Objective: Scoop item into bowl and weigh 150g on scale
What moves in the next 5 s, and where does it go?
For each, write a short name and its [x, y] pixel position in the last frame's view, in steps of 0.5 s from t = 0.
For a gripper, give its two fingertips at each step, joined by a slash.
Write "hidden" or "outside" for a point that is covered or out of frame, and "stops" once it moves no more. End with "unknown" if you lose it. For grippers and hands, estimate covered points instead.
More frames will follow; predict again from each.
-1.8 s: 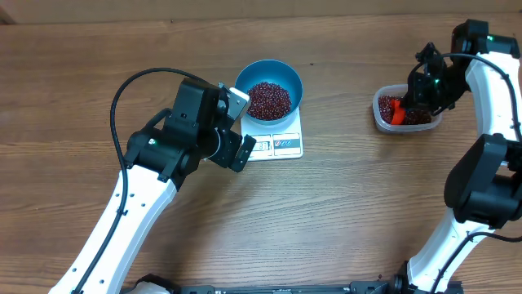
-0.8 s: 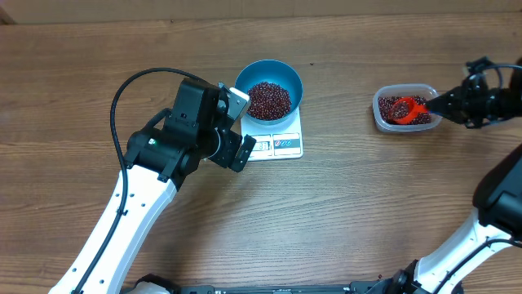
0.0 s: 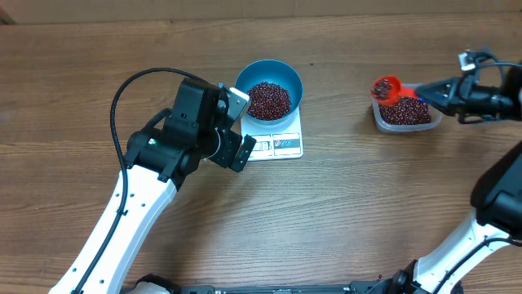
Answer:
red measuring scoop: [394, 91] [343, 87] [305, 80] hidden hidden hidden hidden [317, 65] [403, 72] [414, 103] [413, 109]
robot's right gripper: [419, 92]/[419, 92] [370, 85]/[370, 85] [328, 75]/[328, 75] [294, 72]/[294, 72] [286, 75]/[286, 75] [289, 74]/[289, 74] [285, 79]/[285, 79] [304, 70]/[304, 70] [427, 61]/[427, 61] [422, 104]/[422, 104] [421, 103]/[421, 103]

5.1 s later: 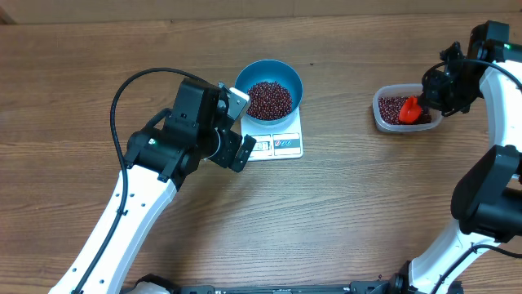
red measuring scoop: [413, 109] [402, 110] [398, 110] [405, 111] [422, 100] [405, 92] [359, 75] [310, 77] [294, 82] hidden hidden
robot's right gripper: [420, 103]/[420, 103] [400, 105]/[400, 105] [405, 106]/[405, 106] [418, 110]/[418, 110] [442, 103]/[442, 103] [432, 95]/[432, 95] [382, 78]/[382, 78] [324, 68]/[324, 68] [300, 80]/[300, 80] [294, 80]/[294, 80] [293, 79]/[293, 79]

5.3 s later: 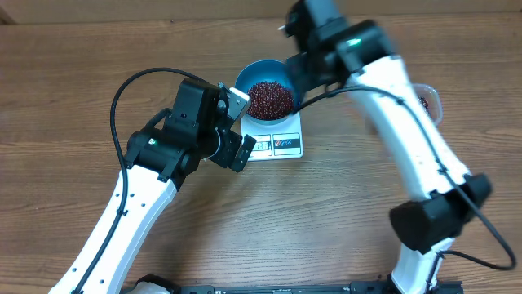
red measuring scoop: hidden [400, 68] [430, 94] [421, 107] [415, 107] [406, 109] [398, 110] [400, 108] [409, 104] [412, 96] [394, 89]
robot's right gripper: [299, 76]/[299, 76] [415, 60]/[415, 60] [443, 91]/[443, 91] [430, 104]/[430, 104] [420, 102]/[420, 102] [405, 106]/[405, 106] [397, 107]/[397, 107] [410, 104]/[410, 104] [428, 103]/[428, 103] [434, 98]/[434, 98] [422, 91]/[422, 91]

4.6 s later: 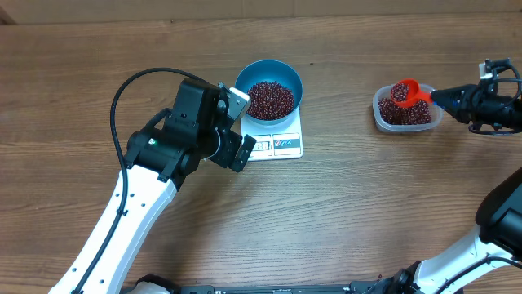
red measuring scoop: [412, 94] [389, 87] [334, 84] [299, 80] hidden hidden hidden hidden hidden [324, 54] [309, 57]
robot's right gripper: [434, 96]/[434, 96] [412, 90]/[412, 90] [356, 84]/[356, 84] [306, 76]/[306, 76] [289, 74]/[289, 74] [287, 75]/[287, 75] [287, 75]/[287, 75] [285, 75]/[285, 75] [286, 75]/[286, 75] [345, 49]/[345, 49] [383, 44]/[383, 44]

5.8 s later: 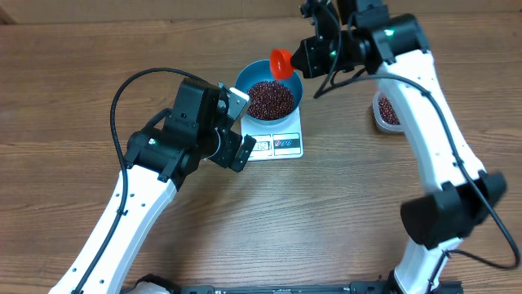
red measuring scoop: [285, 64] [284, 74] [282, 84] [277, 88] [274, 90] [279, 87] [284, 77] [288, 72] [285, 76] stops
robot's right gripper: [295, 62]/[295, 62] [289, 79]/[289, 79] [286, 80]/[286, 80] [284, 84]/[284, 84] [276, 90]/[276, 90] [291, 83]/[291, 83] [294, 70]/[294, 70] [298, 69]/[298, 69] [292, 73]/[292, 73] [290, 75]/[290, 75] [290, 77]/[290, 77]

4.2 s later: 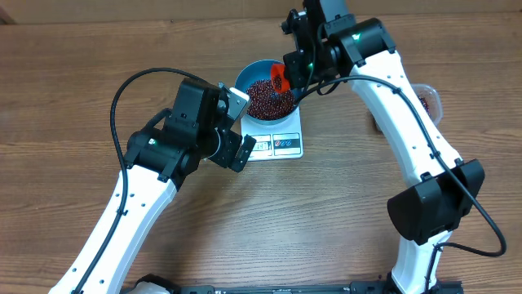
robot's right gripper: [289, 76]/[289, 76] [291, 76]/[291, 76] [290, 77]/[290, 77] [287, 79]/[287, 79] [288, 79]/[288, 79] [290, 78]/[290, 78] [295, 77]/[295, 77] [293, 80]/[293, 80] [291, 82]/[291, 82] [289, 81]/[289, 81] [308, 72]/[308, 72]

